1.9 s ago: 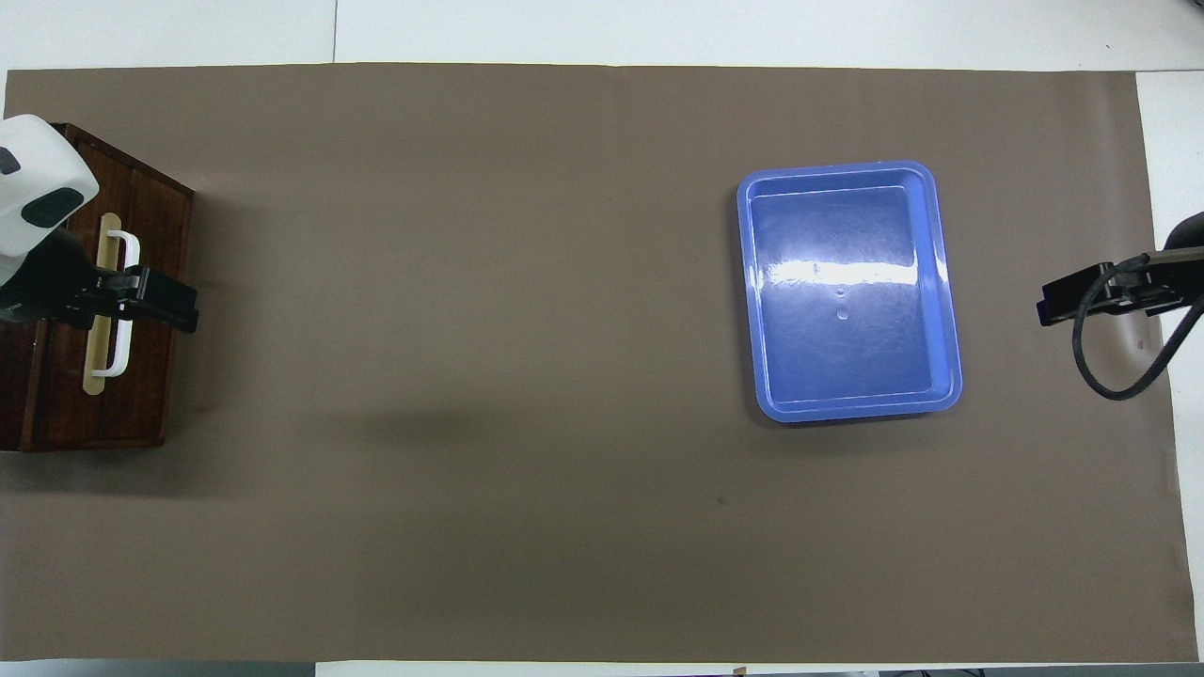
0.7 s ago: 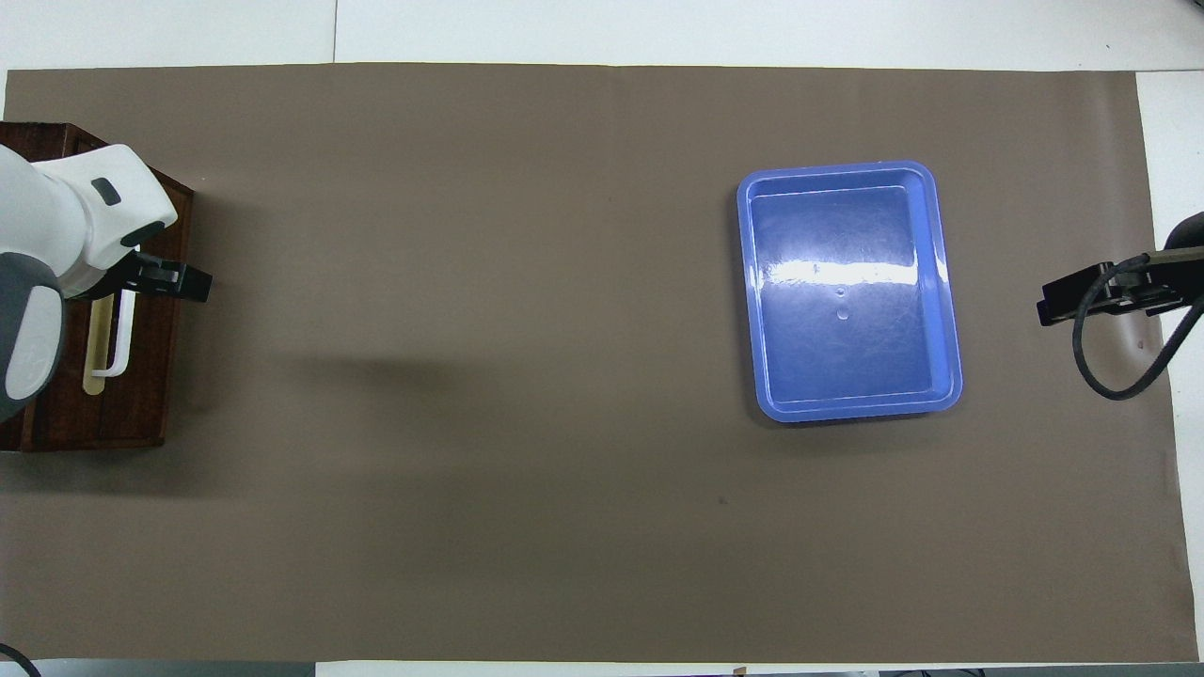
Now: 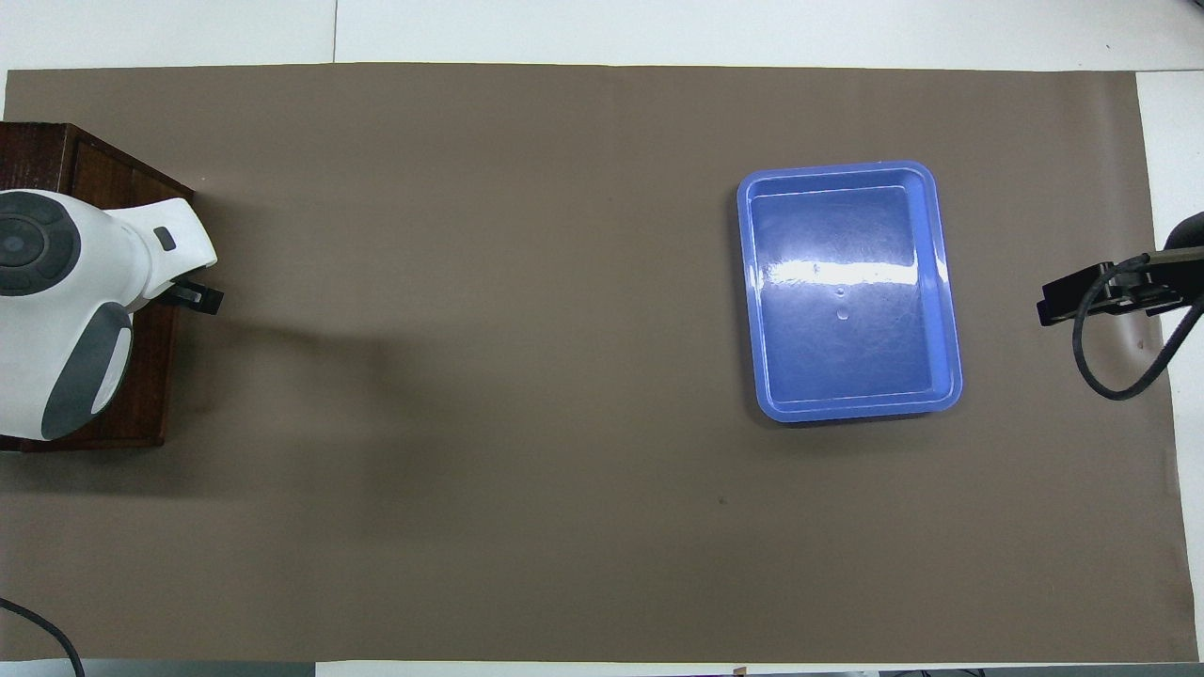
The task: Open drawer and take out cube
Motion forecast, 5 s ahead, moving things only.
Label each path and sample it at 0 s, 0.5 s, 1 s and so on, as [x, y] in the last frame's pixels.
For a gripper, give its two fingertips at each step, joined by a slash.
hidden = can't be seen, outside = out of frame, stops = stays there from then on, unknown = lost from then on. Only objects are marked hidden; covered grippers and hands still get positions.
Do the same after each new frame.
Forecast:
wooden drawer with white handle: [23, 297] [74, 296] [121, 296] [143, 297] stops
yellow cube: hidden hidden hidden hidden [164, 325] [164, 325] [164, 325] [163, 325] [157, 308] [242, 300] [393, 327]
robot's left gripper: [199, 295]/[115, 269] [228, 301]/[148, 280] [337, 297]/[260, 287] [338, 295]/[260, 290] [230, 242]/[138, 268] [143, 253]/[101, 326] [133, 277]/[128, 353] [154, 292]/[154, 353] [136, 285]/[138, 332] [228, 278]/[230, 328] [468, 329]/[475, 378]

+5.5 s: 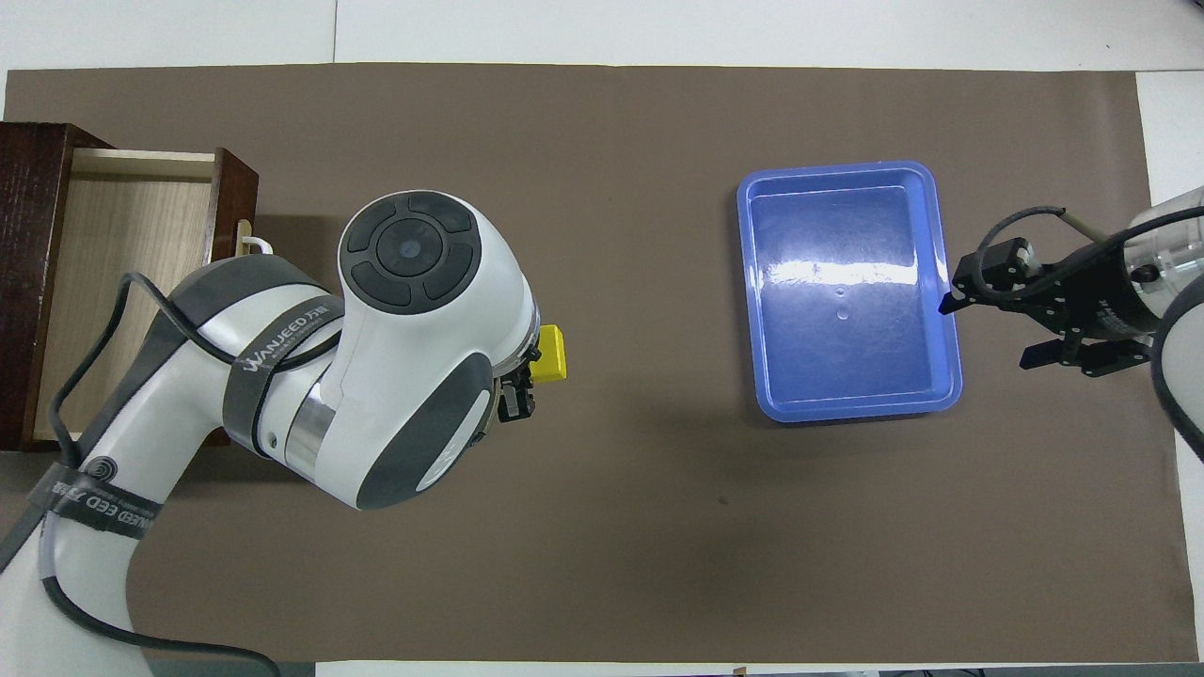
robot's right gripper: [1020, 355]/[945, 305] [827, 364]/[788, 287] [673, 398]/[651, 317] [614, 432]/[593, 352] [594, 424]/[578, 345] [568, 414]/[557, 334] [553, 423]/[541, 342] [549, 423]/[539, 343] [549, 420]/[542, 341] [545, 396]/[542, 349] [544, 395]/[541, 348]

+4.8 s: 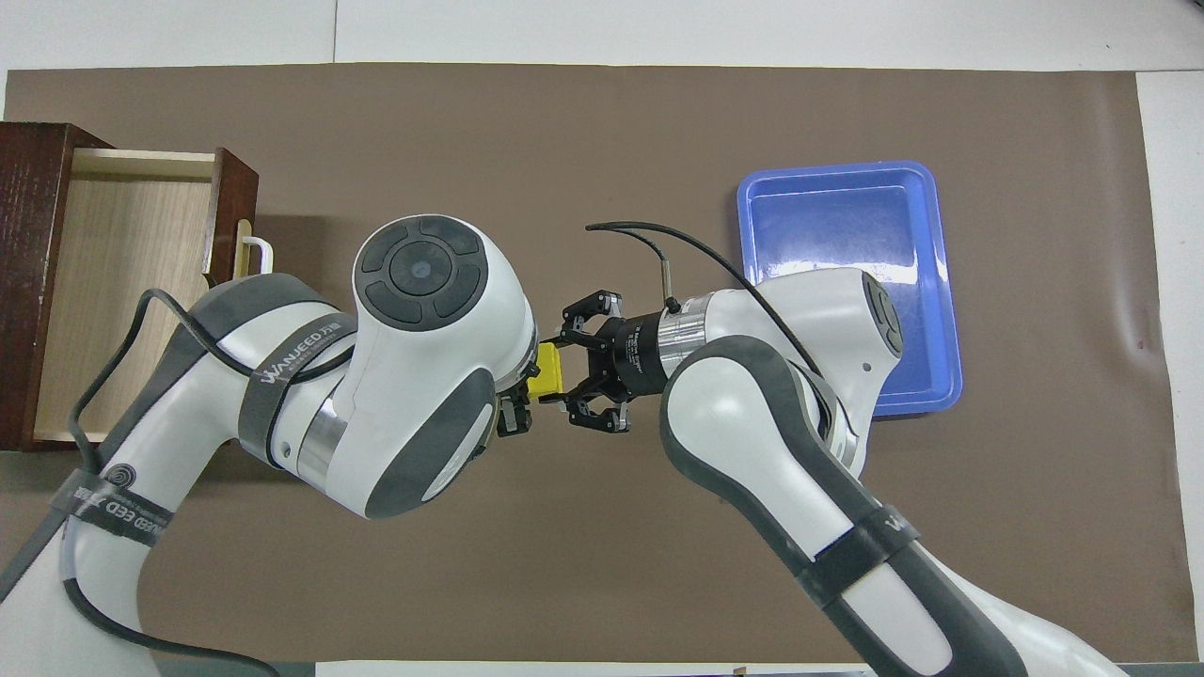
wooden drawer with white handle: [143, 297] [143, 297] [143, 297] [127, 297] [74, 297] [35, 297] [25, 297] stops
yellow cube: [536, 370] [535, 370] [540, 358] [591, 323] [702, 298] [783, 290] [796, 321] [805, 337] stops
robot's left gripper: [510, 350]/[518, 396] [509, 346]/[518, 396] [460, 304]/[480, 380] [329, 252]/[351, 324] [175, 234]/[186, 309] [104, 245]/[104, 321] [100, 248]/[92, 324] [115, 248]/[80, 329] [178, 302]/[89, 349] [206, 341]/[108, 351] [212, 358]/[112, 362]
robot's right gripper: [544, 396]/[541, 349] [543, 394]/[540, 347] [539, 389]/[536, 341] [606, 333]/[606, 285] [743, 297]/[743, 255] [801, 309]/[797, 270] [804, 341]/[798, 303] [809, 358]/[802, 321] [818, 364]/[810, 321] [831, 367]/[819, 302] [894, 338]/[867, 265]

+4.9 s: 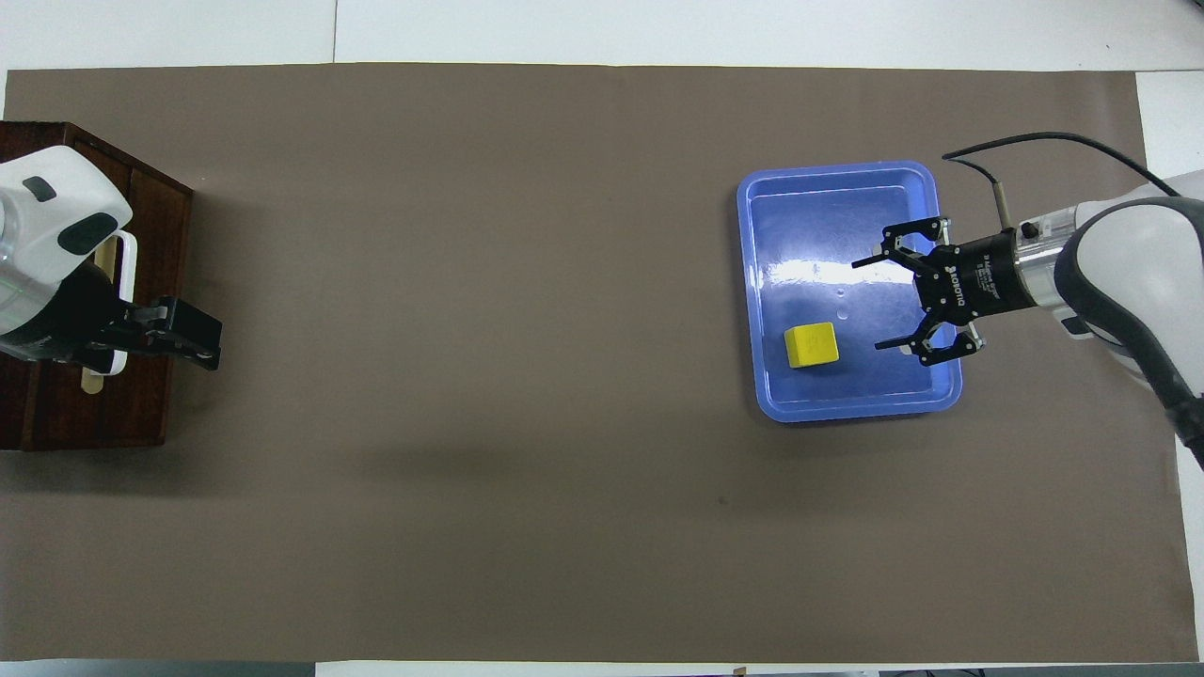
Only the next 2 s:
robot's right gripper: [876, 340]/[855, 267] [997, 295]/[933, 247] [1120, 293]/[1025, 286] [1169, 299]/[1063, 306] [1156, 297]/[1053, 304]

